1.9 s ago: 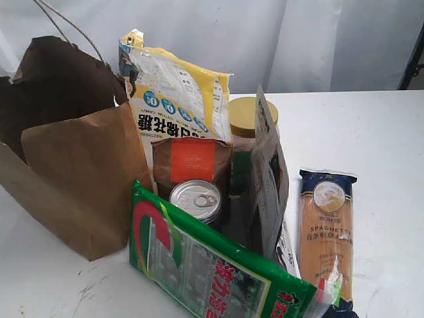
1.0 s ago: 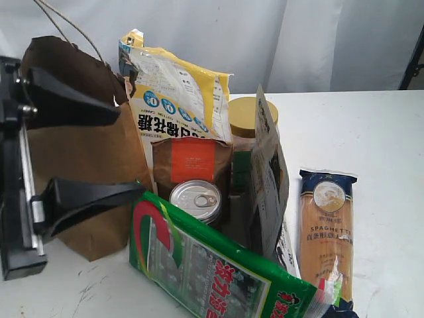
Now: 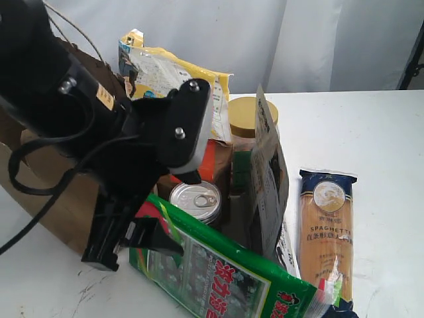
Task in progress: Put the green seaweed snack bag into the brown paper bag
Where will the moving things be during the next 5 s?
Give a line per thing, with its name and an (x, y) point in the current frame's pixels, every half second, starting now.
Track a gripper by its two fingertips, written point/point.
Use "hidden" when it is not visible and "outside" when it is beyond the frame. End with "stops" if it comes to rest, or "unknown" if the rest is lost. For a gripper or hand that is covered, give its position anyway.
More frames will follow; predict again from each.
green seaweed snack bag: (220, 265) (220, 265) (220, 265) (220, 265) (213, 271) (203, 272) (179, 245) (108, 145) (37, 58) (17, 36) (19, 36)
black robot gripper: (201, 182)/(184, 254) (217, 200)/(203, 268) (232, 219)/(220, 281) (235, 243)/(221, 299) (230, 274)/(224, 293) (222, 274)/(219, 282) (203, 235)/(202, 242) (101, 126)/(102, 133) outside outside outside

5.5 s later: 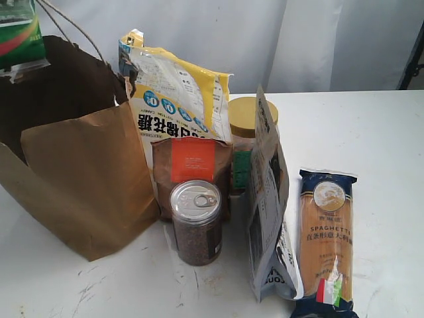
green seaweed snack bag: (21, 36) (42, 46) (64, 58) (72, 61) (41, 129) (36, 146) stops
brown paper bag: (74, 150) (79, 147) (83, 143) (83, 142) (70, 150) (73, 148) stops
black robot gripper: outside outside (61, 7)/(63, 11) (62, 16)/(64, 21) (69, 6)/(66, 19) (66, 1)/(62, 13) outside outside outside outside outside

